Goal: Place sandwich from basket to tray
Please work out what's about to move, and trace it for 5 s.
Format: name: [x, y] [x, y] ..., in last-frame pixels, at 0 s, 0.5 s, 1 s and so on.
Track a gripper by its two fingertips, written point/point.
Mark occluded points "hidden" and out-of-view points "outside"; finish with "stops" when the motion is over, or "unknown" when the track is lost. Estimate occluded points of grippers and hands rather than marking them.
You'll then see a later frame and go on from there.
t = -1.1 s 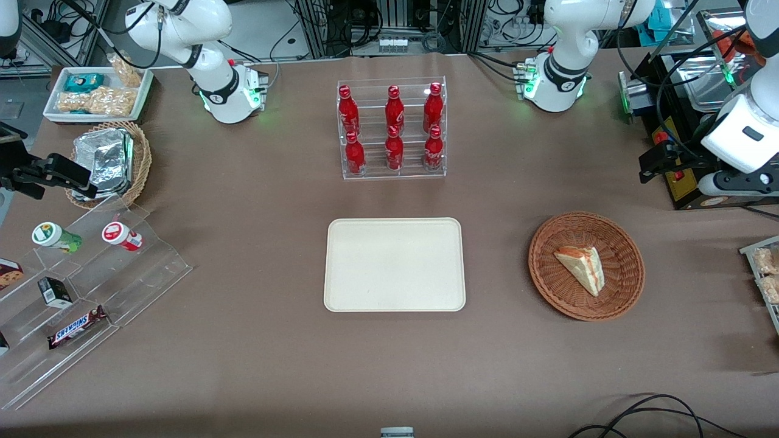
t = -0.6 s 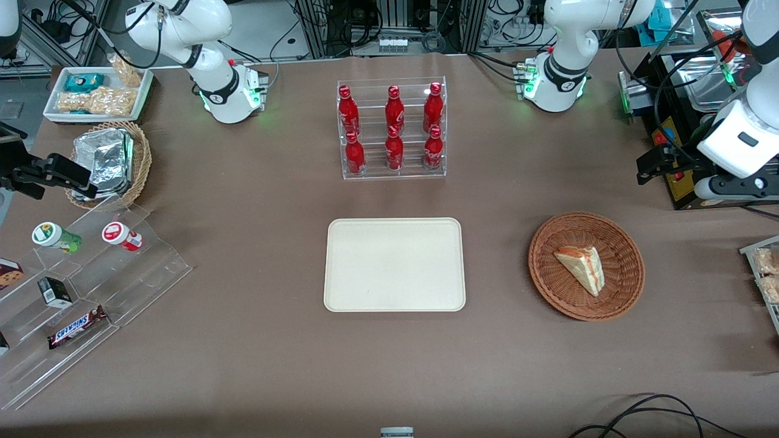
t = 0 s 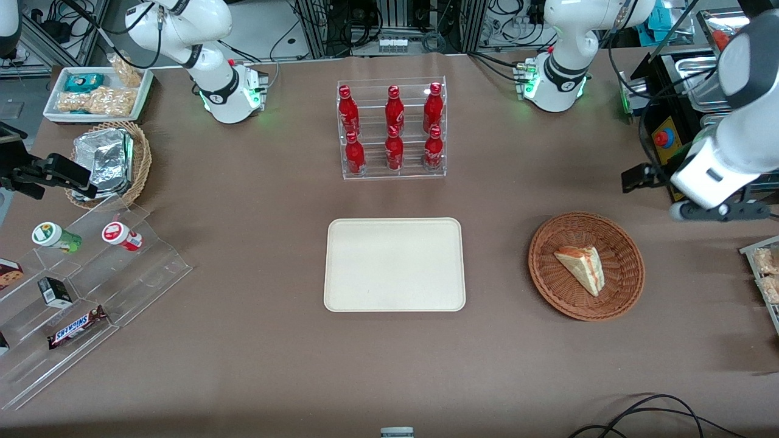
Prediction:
triangular sandwich: [582, 268] [582, 268] [582, 268] [582, 268] [588, 258] [544, 255] [473, 260] [404, 264] [387, 261] stops
gripper: [625, 190]/[671, 189] [602, 245]/[639, 234] [594, 265]/[617, 240] [575, 271]/[591, 247] [586, 251]/[592, 243] [551, 238]/[555, 235] [451, 246]/[455, 244] [392, 245]/[396, 245] [386, 242]/[393, 241] [372, 238]/[404, 235] [419, 210]/[461, 200]

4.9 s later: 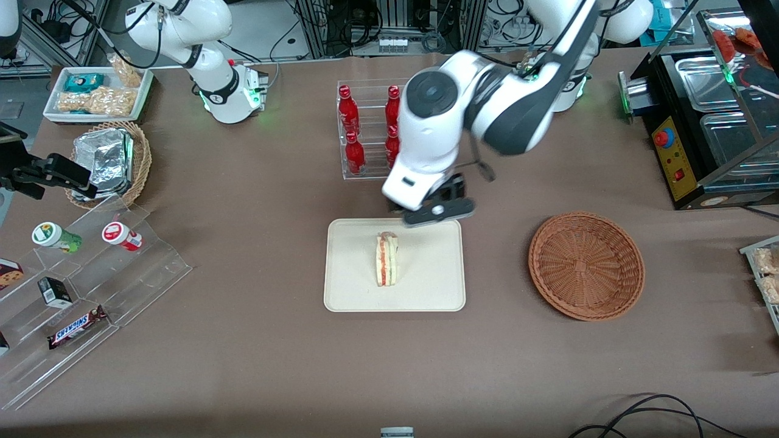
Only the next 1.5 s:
gripper: [406, 215]/[446, 207] [467, 219]/[507, 204] [550, 203]/[591, 190] [615, 176]/[661, 167]

